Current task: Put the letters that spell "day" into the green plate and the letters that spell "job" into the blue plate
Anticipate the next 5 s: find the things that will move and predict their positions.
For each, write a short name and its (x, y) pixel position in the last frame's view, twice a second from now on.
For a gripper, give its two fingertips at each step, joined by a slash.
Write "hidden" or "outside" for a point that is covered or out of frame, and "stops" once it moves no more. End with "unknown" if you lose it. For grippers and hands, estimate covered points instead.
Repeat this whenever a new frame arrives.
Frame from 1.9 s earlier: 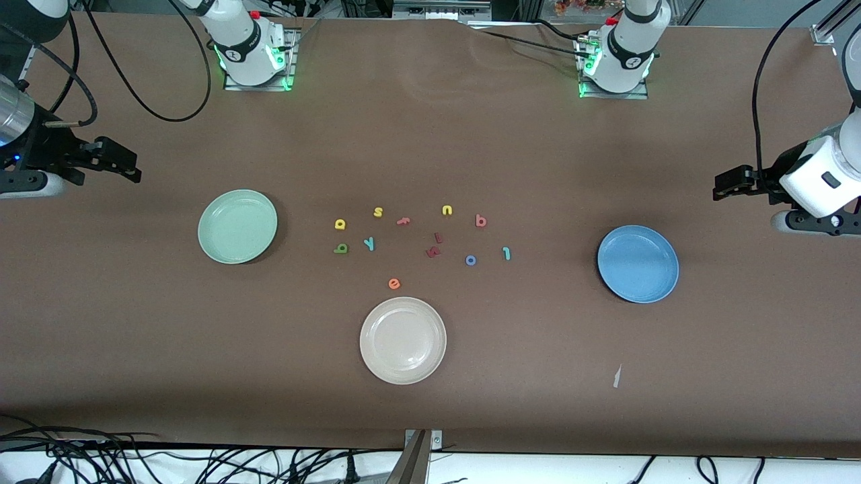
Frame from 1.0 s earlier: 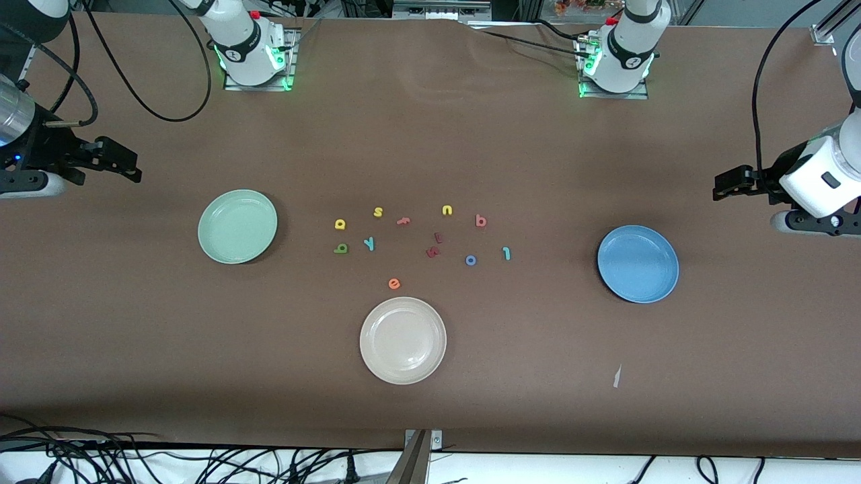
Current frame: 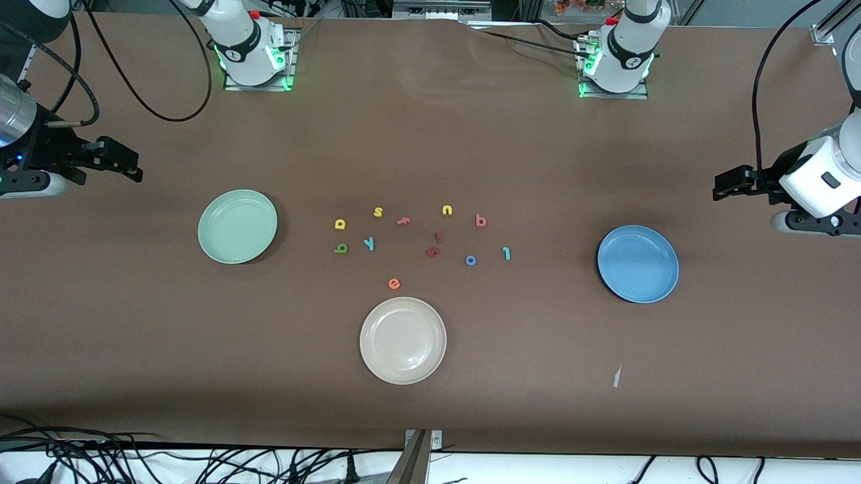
robot's left gripper: (715, 195)/(767, 199) (715, 195)/(767, 199) (714, 196)/(766, 200) (714, 196)/(766, 200) (714, 196)/(766, 200) (714, 196)/(766, 200) (714, 196)/(766, 200) (714, 196)/(766, 200) (714, 196)/(765, 200) (709, 200)/(760, 204) (651, 215)/(697, 224)
robot's right gripper: (88, 180)/(139, 178) (88, 180)/(139, 178) (88, 180)/(139, 178) (88, 180)/(139, 178) (88, 180)/(139, 178) (88, 180)/(139, 178) (88, 180)/(139, 178) (88, 180)/(139, 178) (114, 188)/(163, 183) (200, 209)/(246, 207) (269, 225)/(309, 231)

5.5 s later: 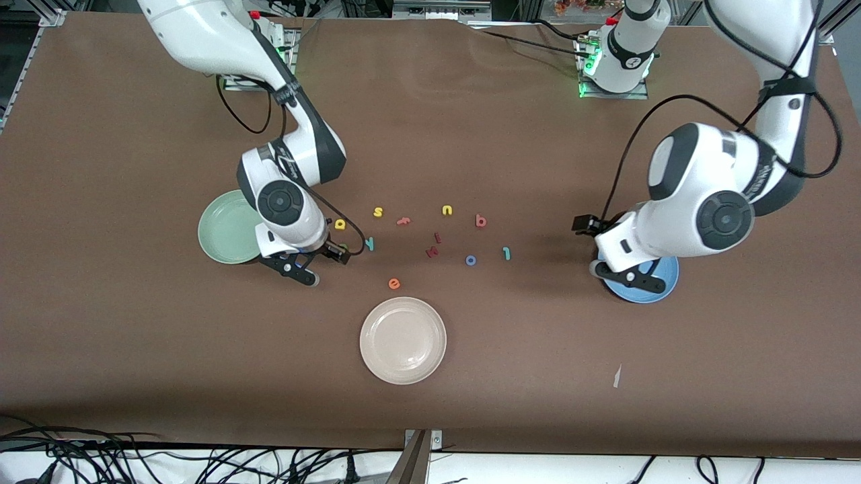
green letter d: (340, 249) hidden hidden hidden hidden hidden hidden (237, 226) stops
teal letter j: (506, 253) (506, 253) hidden hidden hidden hidden hidden hidden hidden (623, 251) (623, 251)
robot's left gripper: (579, 230)/(619, 242) (518, 245)/(556, 251) (496, 252)/(532, 253) (491, 253)/(520, 251) (501, 252)/(507, 252) (527, 250)/(533, 251) (618, 249)/(623, 252) (626, 246)/(636, 256) (571, 237)/(603, 253) (501, 232)/(536, 239) (468, 221)/(501, 221)
robot's right gripper: (306, 243)/(337, 258) (323, 245)/(344, 266) (333, 242)/(349, 261) (338, 246)/(347, 259) (331, 247)/(338, 255) (270, 231)/(279, 239) (225, 219)/(237, 227) (254, 200)/(282, 221) (313, 198)/(332, 222) (327, 205)/(343, 226) (334, 211)/(350, 231)

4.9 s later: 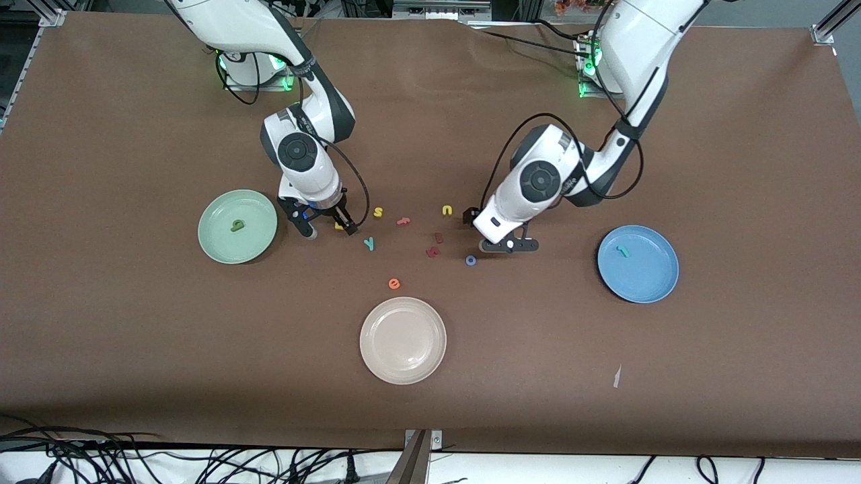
yellow letter a: (339, 225) (339, 225) hidden hidden hidden hidden hidden (262, 225) stops
robot's left gripper: (471, 223)/(505, 223) (469, 222)/(498, 220) (474, 222)/(486, 221) (494, 226)/(505, 226) (566, 236)/(577, 240) (636, 240)/(645, 247) (613, 240)/(636, 257) (543, 242)/(579, 252) (485, 258)/(520, 258) (458, 263)/(492, 262) (455, 259)/(484, 259)
robot's right gripper: (334, 210)/(349, 230) (335, 214)/(349, 231) (333, 218)/(344, 233) (336, 222)/(342, 231) (278, 220)/(286, 228) (246, 211)/(262, 224) (293, 201)/(317, 225) (345, 220)/(374, 237) (346, 238)/(375, 247) (355, 239)/(382, 246) (361, 241)/(377, 245)

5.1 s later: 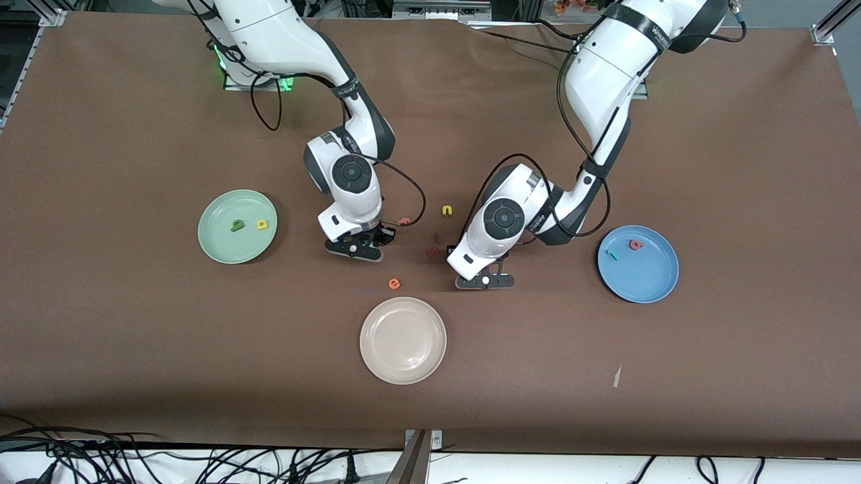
robot's left gripper: (456, 259)/(481, 259) (462, 261)/(479, 261) (467, 264)/(477, 263) (532, 264)/(542, 267) (599, 259)/(608, 265) (634, 256)/(642, 264) (630, 251)/(656, 276) (632, 250)/(668, 268) (655, 239)/(698, 249) (719, 205)/(770, 210) (726, 168)/(781, 173)
robot's right gripper: (362, 242)/(376, 245) (363, 241)/(372, 243) (305, 232)/(315, 233) (233, 216)/(243, 217) (216, 205)/(244, 206) (182, 200)/(222, 199) (120, 186)/(168, 184) (88, 197)/(138, 194) (51, 171)/(103, 167) (53, 173)/(107, 168) (57, 169)/(112, 163)

